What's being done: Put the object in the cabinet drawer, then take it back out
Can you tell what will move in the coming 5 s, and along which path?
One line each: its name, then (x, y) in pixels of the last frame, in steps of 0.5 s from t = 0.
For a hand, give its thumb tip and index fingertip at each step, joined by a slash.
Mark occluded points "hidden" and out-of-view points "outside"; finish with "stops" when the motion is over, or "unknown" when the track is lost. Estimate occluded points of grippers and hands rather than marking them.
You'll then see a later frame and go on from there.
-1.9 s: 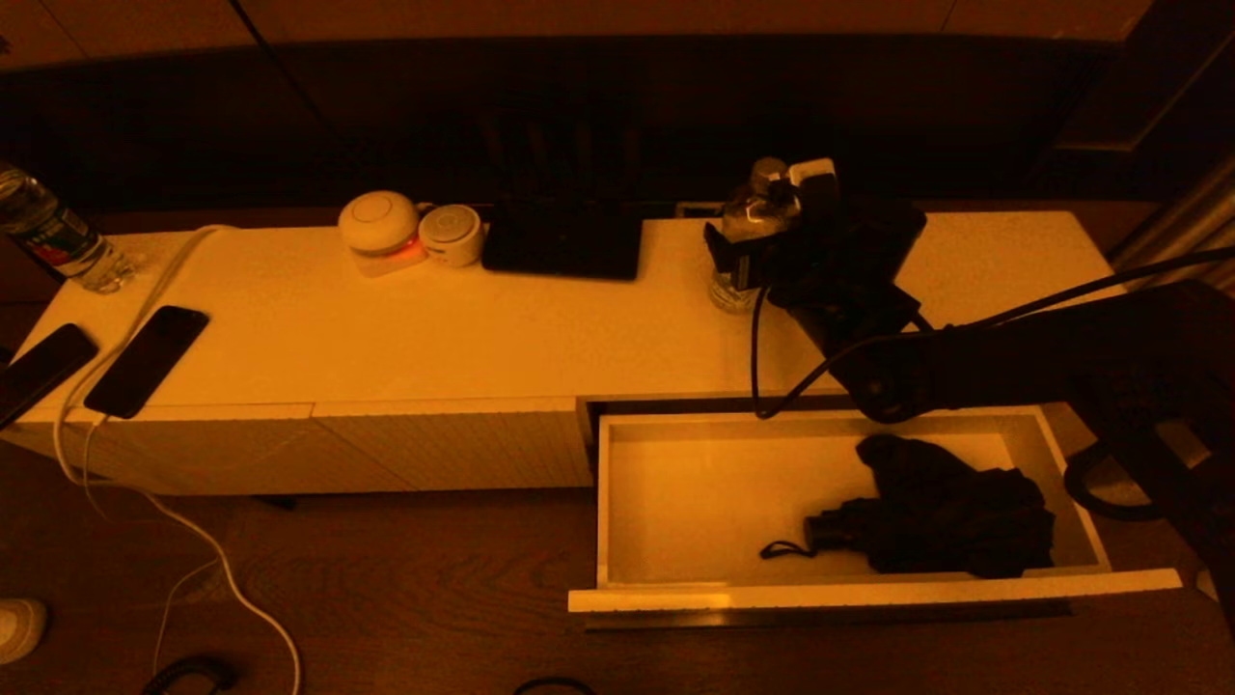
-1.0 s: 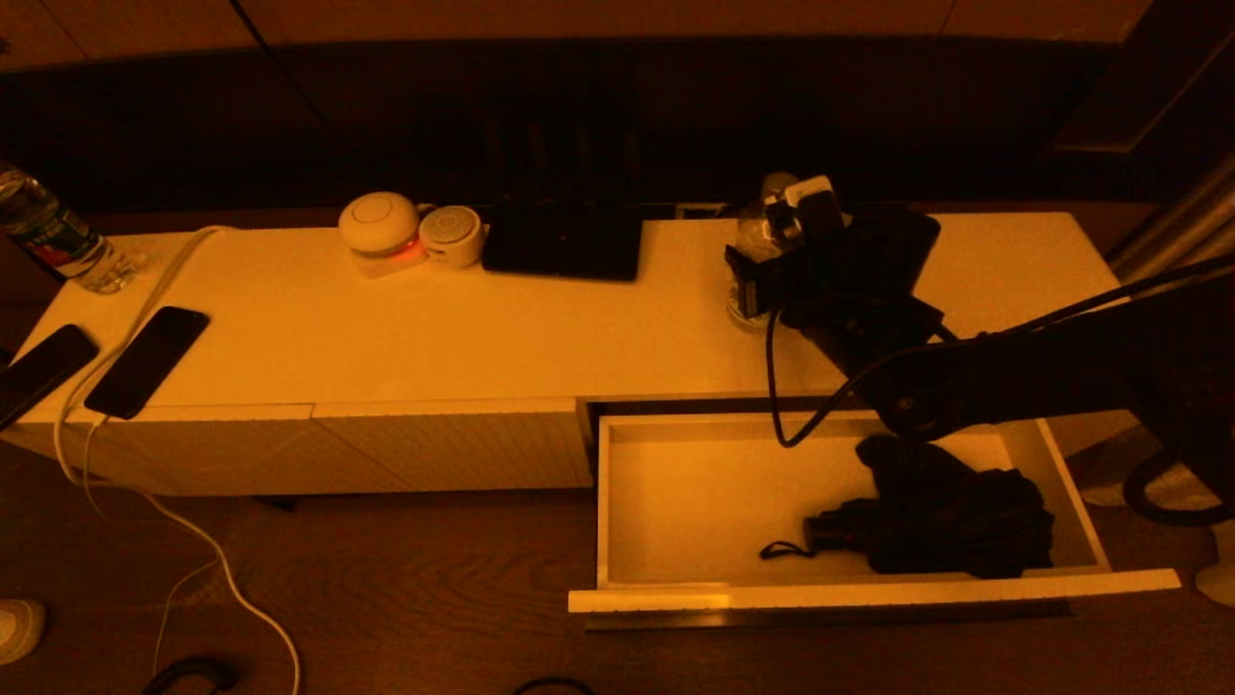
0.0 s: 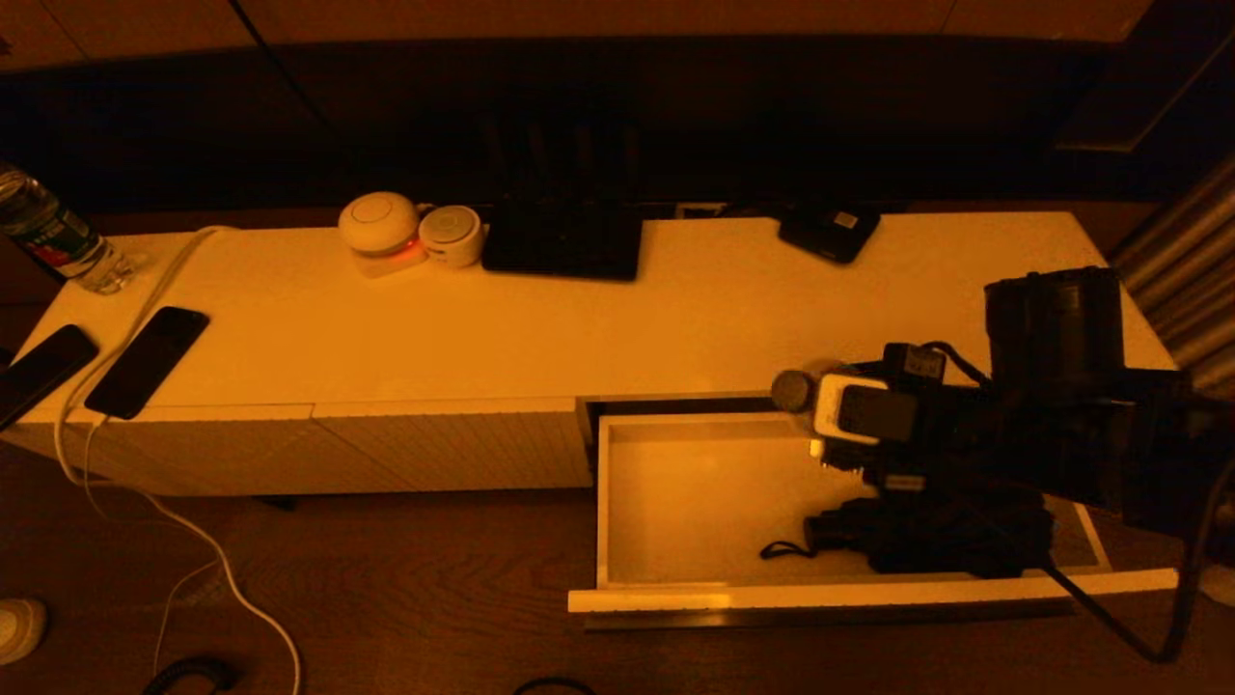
clear plastic water bottle: (820, 400) (813, 442) (795, 477) (794, 484) (794, 491) (788, 495) (772, 490) (756, 485) (749, 485) (756, 490) (764, 501)
robot's right gripper: (842, 410) (835, 450) (817, 488) (810, 494) (827, 507) (820, 511) (802, 499) (792, 498) (806, 462) (890, 465) (984, 550)

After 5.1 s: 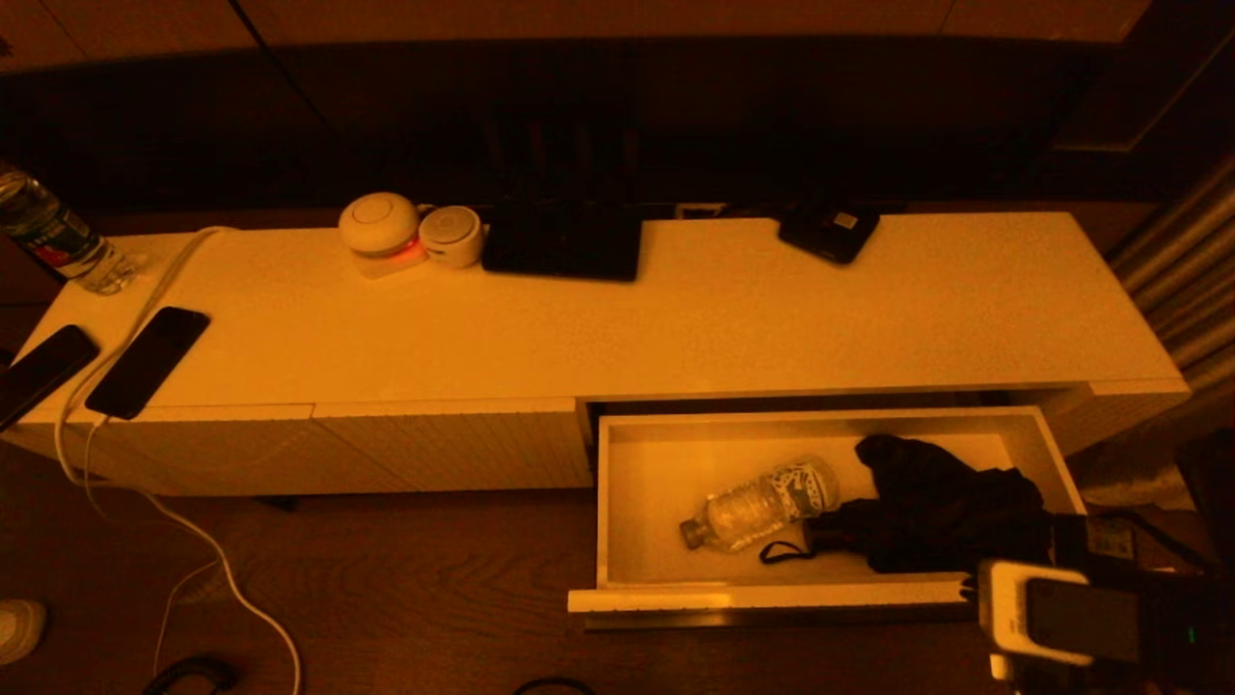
clear plastic water bottle: (766, 504) (764, 502) (764, 502) (764, 502) (764, 499) (744, 449) (735, 415) (730, 386) hidden hidden hidden
white cabinet drawer: (849, 512) (849, 512) (849, 512) (849, 512) (847, 505) (842, 476) (838, 452) (833, 431) (828, 418) stops
black folded umbrella: (932, 515) (932, 515) (932, 515) (932, 515) (930, 510) (922, 478) (911, 442) (900, 405) (892, 380) hidden hidden
robot's right gripper: (1005, 600) outside outside (933, 663) (902, 617) (884, 574) (865, 523) (848, 469) (827, 443) (820, 437) (822, 426)

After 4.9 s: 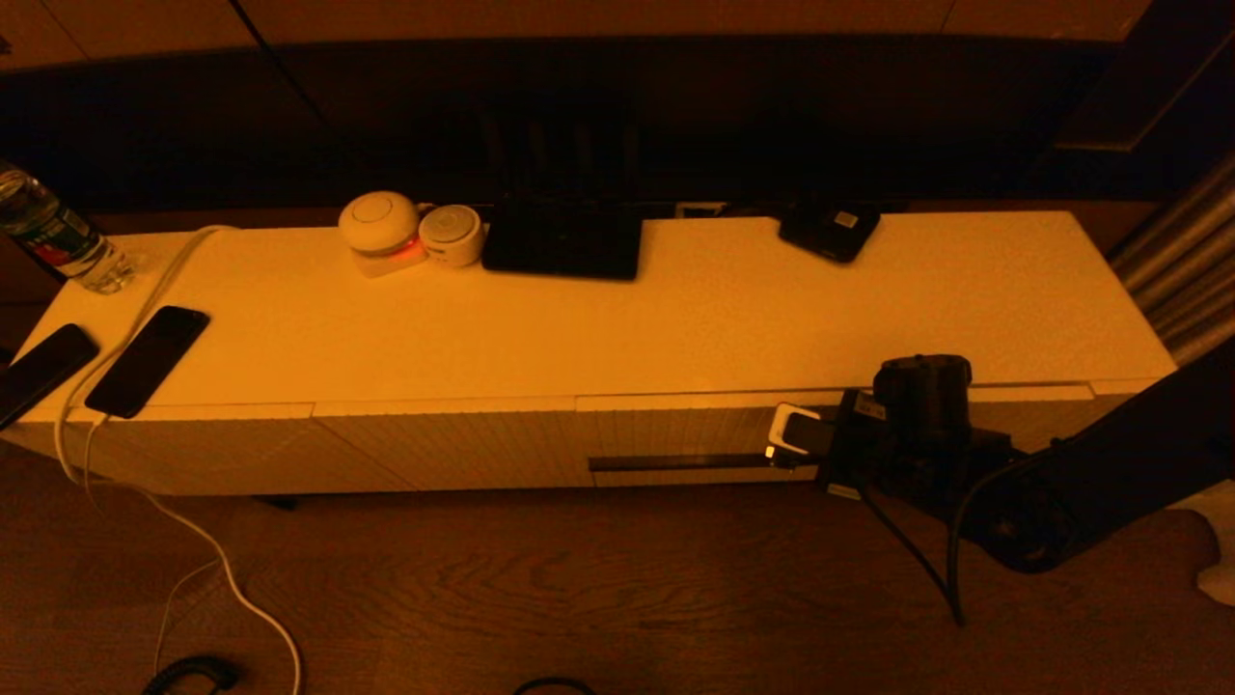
robot's right gripper: (822, 427) (846, 449) (920, 510) (1054, 603) (1031, 615) (892, 562) (878, 577) (883, 557) (900, 575) (908, 579) (891, 569)

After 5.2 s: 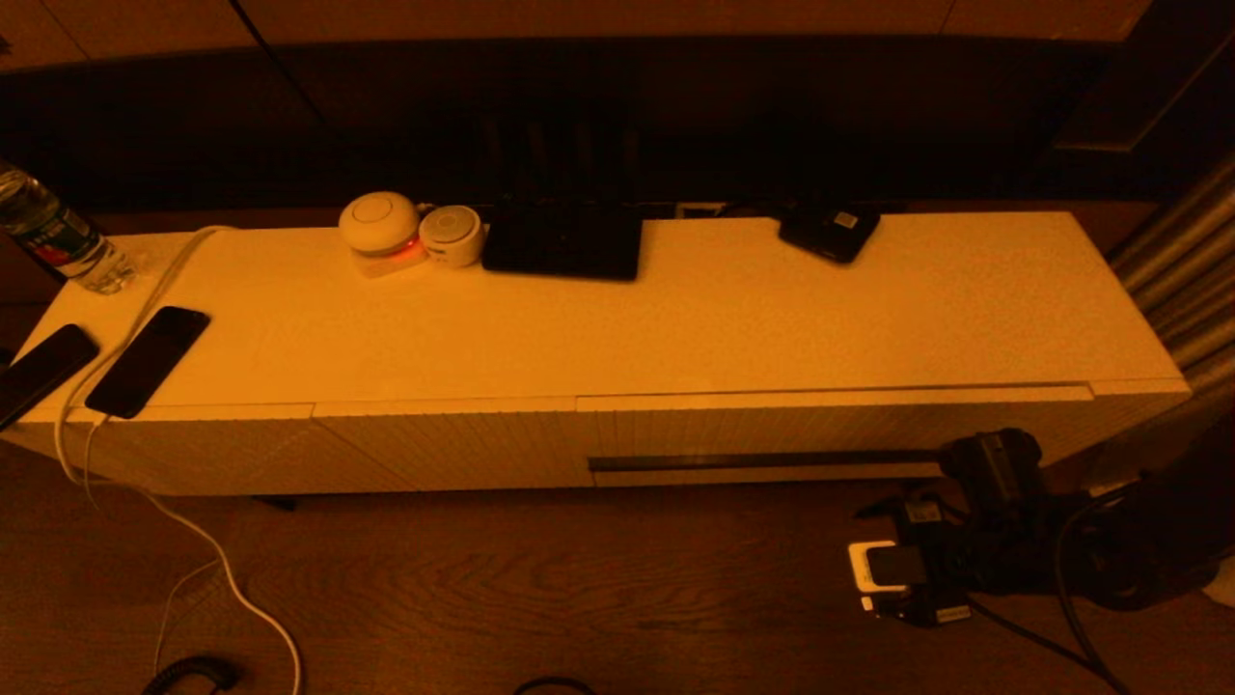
clear plastic water bottle: hidden hidden hidden hidden hidden hidden hidden hidden (735, 392) (750, 438) (750, 435)
white cabinet drawer: (826, 411) (826, 411) (826, 411) (826, 411) (826, 411) (826, 411) (826, 411) (827, 415) (833, 433) (837, 451) (837, 450)
black folded umbrella: hidden hidden hidden hidden hidden hidden hidden hidden (901, 409) (913, 444) (912, 442)
robot's right gripper: (886, 562) (870, 544) (855, 522) (846, 507) (841, 499) (839, 492) (843, 493) (848, 514) (866, 570) (893, 594) (973, 582)

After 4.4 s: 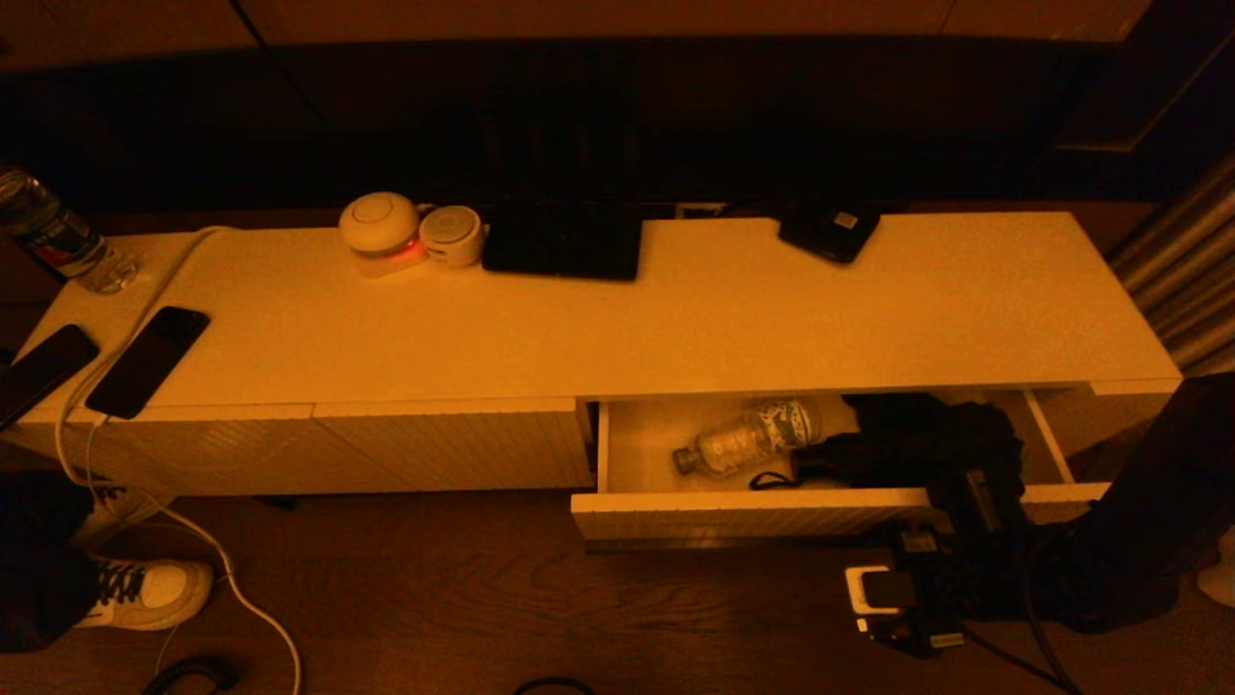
clear plastic water bottle: (751, 438) (750, 436) (749, 433) (746, 429) (748, 432) (747, 432) (747, 431) (744, 432) (747, 448) (753, 472) (758, 496)
white cabinet drawer: (837, 452) (837, 450) (837, 448) (837, 448) (837, 448) (837, 448) (837, 448) (837, 452) (839, 465) (842, 483) (845, 500)
black folded umbrella: (913, 444) (912, 442) (911, 440) (911, 440) (911, 440) (911, 440) (911, 440) (912, 447) (916, 464) (921, 485) (926, 506)
black smartphone: (37, 373) (46, 359) (55, 345) (50, 344) (22, 341) (32, 351) stops
hand on the right: outside outside (58, 411)/(133, 409) (45, 390)/(113, 380) (35, 398)/(102, 388) outside outside outside outside outside outside
robot's right gripper: (889, 600) (947, 578) (1084, 624) (1033, 582) (942, 497) (901, 456) (876, 455) (873, 481) (892, 523) (895, 565) (902, 606)

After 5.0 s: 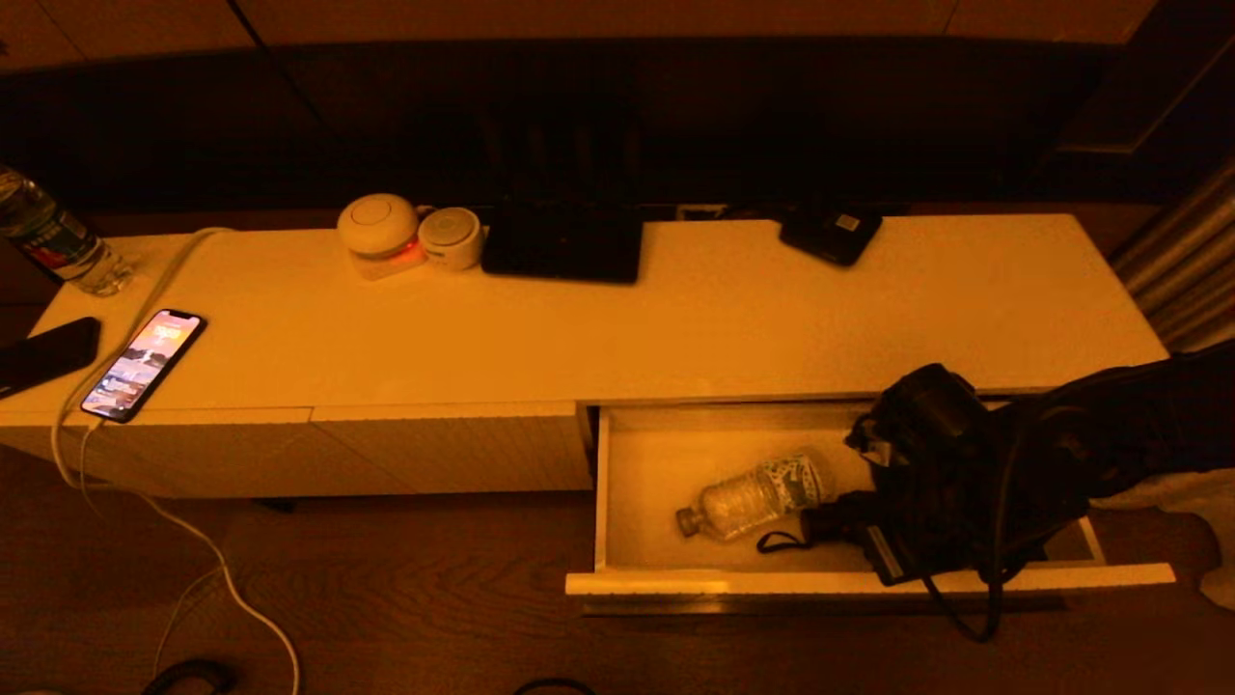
robot's right gripper: (902, 606) (910, 617) (879, 529) (924, 499) (1011, 482) (1027, 504) (1031, 516) (1021, 504) (1015, 516) (1002, 522) (994, 533)

